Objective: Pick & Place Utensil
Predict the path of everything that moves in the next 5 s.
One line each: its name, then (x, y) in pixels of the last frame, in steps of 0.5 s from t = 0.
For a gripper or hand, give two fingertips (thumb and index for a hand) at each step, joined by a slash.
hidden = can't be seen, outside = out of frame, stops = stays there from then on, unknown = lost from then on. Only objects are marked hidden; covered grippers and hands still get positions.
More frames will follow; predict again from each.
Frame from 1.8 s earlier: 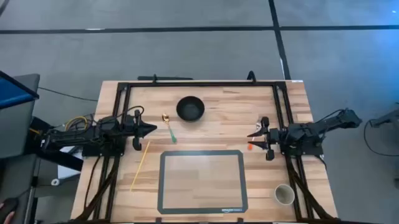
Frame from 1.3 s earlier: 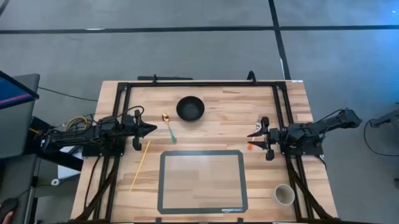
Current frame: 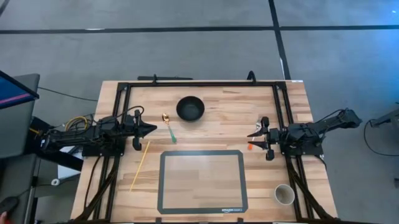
black bowl: (190, 109) (190, 109) (190, 109) (190, 109) (190, 109) (190, 109) (190, 109) (190, 109) (190, 109) (187, 110) (189, 124)
human hand: (0, 216)/(6, 212) (1, 220)/(7, 217) (1, 223)/(8, 221) outside outside outside outside outside outside outside outside
robot's left gripper: (157, 127)/(157, 128) (157, 127)/(157, 128) (157, 127)/(157, 128) (157, 127)/(157, 128) (157, 127)/(157, 128) (156, 125)/(156, 125) (160, 117)/(160, 120) (184, 115)/(185, 121) (187, 119)/(188, 124) (187, 120)/(187, 124) (190, 134)/(190, 134)

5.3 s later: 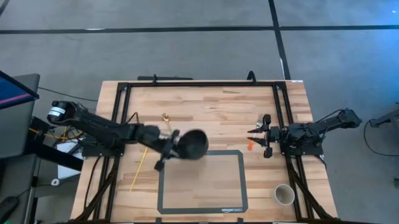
black bowl: (193, 144) (196, 172) (196, 175) (197, 178) (197, 180) stops
robot's left gripper: (185, 160)/(185, 161) (188, 187)/(188, 188) (191, 189)/(191, 189) (189, 190)/(189, 192) (192, 189)/(190, 194) (190, 184)/(187, 190) (182, 162)/(181, 167) (185, 151)/(185, 156) stops
robot's right gripper: (247, 137)/(247, 132) (248, 134)/(248, 129) (249, 133)/(249, 128) (251, 127)/(251, 123) (250, 128)/(250, 124) (249, 129)/(249, 126) (253, 132)/(252, 128) (237, 151)/(236, 146) (244, 169)/(246, 165) (255, 143)/(260, 142) (251, 136)/(256, 137)

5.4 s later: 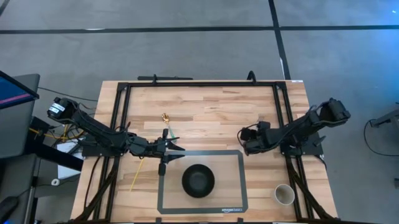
fork with orange handle: (256, 132) (249, 132) (243, 133) (225, 143) (218, 171) (212, 187) (207, 185) stops
robot's left gripper: (185, 151)/(185, 156) (185, 151)/(185, 156) (185, 151)/(185, 156) (185, 151)/(185, 156) (185, 151)/(185, 156) (185, 148)/(185, 153) (185, 150)/(185, 155) (185, 177)/(185, 177) stops
robot's right gripper: (252, 133)/(255, 134) (252, 132)/(253, 132) (245, 134)/(246, 134) (224, 145)/(224, 145) (218, 174)/(218, 174) (211, 188)/(211, 188) (206, 185)/(206, 185) (207, 182)/(207, 182) (208, 182)/(209, 182) (208, 183)/(209, 182) (203, 181)/(203, 179)

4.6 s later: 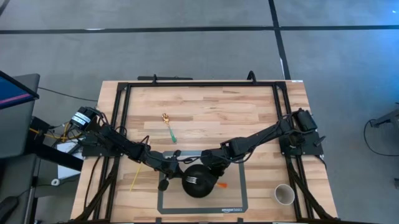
gold spoon with green handle: (169, 128) (169, 128) (169, 128) (169, 128) (169, 128) (171, 130) (172, 131) (172, 132) (173, 133) (178, 137) (183, 149)
robot's left gripper: (186, 178)/(186, 178) (189, 169)/(189, 169) (175, 132)/(176, 133) (168, 126)/(170, 128) (168, 128)/(171, 130) (169, 129)/(169, 129) (172, 134)/(172, 134) (172, 133)/(174, 134) (172, 133)/(173, 134) (175, 132)/(175, 132) (182, 152)/(182, 152)
robot's right gripper: (208, 183)/(209, 181) (203, 179)/(204, 178) (217, 137)/(217, 137) (218, 127)/(218, 127) stops

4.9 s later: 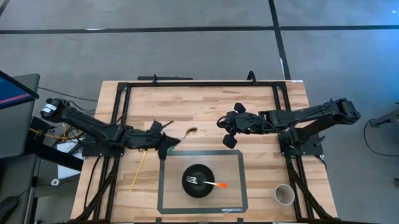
gold spoon with green handle: (183, 139) (185, 186) (188, 180) (189, 180) (191, 182) (193, 184) stops
robot's left gripper: (180, 142)/(180, 142) (182, 186)/(182, 186) (186, 181)/(186, 181) (186, 179)/(187, 179) (186, 179)/(188, 179) (199, 159)/(199, 159) (194, 150)/(193, 152) stops
robot's right gripper: (218, 124)/(218, 124) (218, 124)/(218, 124) (218, 123)/(218, 123) (218, 123)/(218, 123) (218, 123)/(218, 123) (216, 124)/(216, 124) (216, 137)/(216, 137) (236, 162)/(236, 161) (257, 172)/(257, 172) (270, 189)/(270, 189) (280, 201)/(283, 199)

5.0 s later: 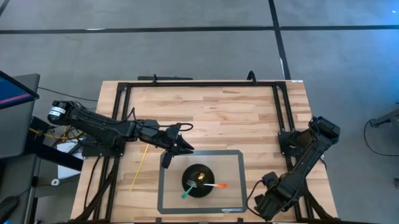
beige cup: hidden hidden hidden hidden (239, 162) (235, 157) stops
robot's left gripper: (194, 150)/(193, 152) (194, 150)/(193, 152) (194, 150)/(193, 152) (194, 150)/(193, 152) (194, 150)/(193, 152) (193, 151)/(192, 154) (193, 151)/(192, 154) (193, 151)/(192, 154) (193, 151)/(192, 154) (181, 143)/(181, 145) (165, 131)/(166, 133)
robot's right gripper: (280, 201)/(283, 199) (275, 199)/(280, 198) (277, 194)/(277, 194) (254, 182)/(254, 182) (232, 162)/(232, 162) (231, 164)/(231, 164) (234, 163)/(234, 163) (230, 163)/(232, 161) (225, 160)/(226, 156) (237, 140)/(237, 136) (228, 143)/(228, 141)

